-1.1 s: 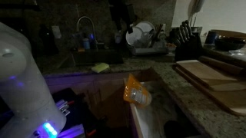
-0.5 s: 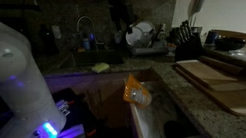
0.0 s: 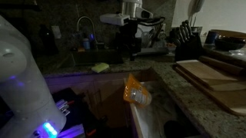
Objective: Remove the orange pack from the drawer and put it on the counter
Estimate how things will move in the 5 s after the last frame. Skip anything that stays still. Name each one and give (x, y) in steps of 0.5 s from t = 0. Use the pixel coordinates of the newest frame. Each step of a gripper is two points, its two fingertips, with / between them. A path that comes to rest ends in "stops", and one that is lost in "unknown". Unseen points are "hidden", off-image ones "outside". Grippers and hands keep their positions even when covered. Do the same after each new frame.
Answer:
orange pack: (136, 92) (136, 92) (136, 92) (138, 94) (141, 97) (144, 97) (137, 87) (124, 61) (127, 25) (135, 20) (146, 26)
gripper: (131, 60)/(120, 54) (135, 67)/(122, 63) (138, 83)/(127, 76) (138, 86)/(127, 78) (143, 95)/(134, 88) (140, 90)/(138, 88) (140, 82)/(140, 82) (120, 47)/(120, 46) (129, 4)/(128, 4) (130, 3)/(130, 3) (150, 6)/(150, 5)

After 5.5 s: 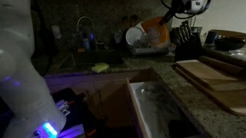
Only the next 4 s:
orange pack: (156, 33) (155, 28) (158, 28) (163, 36) (162, 41) (162, 46) (163, 50) stops
gripper: (160, 24)/(160, 24) (159, 17)/(159, 17) (166, 24)/(166, 24) (169, 29)/(170, 29) (170, 38)/(170, 38) (167, 41)/(168, 41) (167, 48)/(167, 48) (166, 47)/(169, 47) (166, 42)/(175, 41)

